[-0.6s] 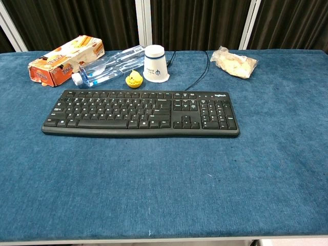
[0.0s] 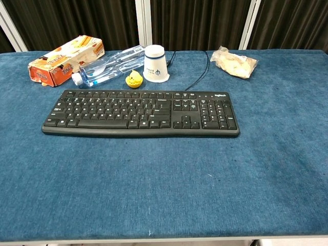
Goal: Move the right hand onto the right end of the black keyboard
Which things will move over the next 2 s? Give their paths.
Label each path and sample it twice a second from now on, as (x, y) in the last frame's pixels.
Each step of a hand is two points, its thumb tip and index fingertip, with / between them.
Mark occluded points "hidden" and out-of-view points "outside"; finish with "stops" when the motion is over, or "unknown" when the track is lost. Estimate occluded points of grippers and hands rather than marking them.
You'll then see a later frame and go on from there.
five-fingered robot hand: outside (268, 77)/(241, 68) (243, 97)/(224, 91) (235, 106)/(218, 101) (258, 75)/(240, 52)

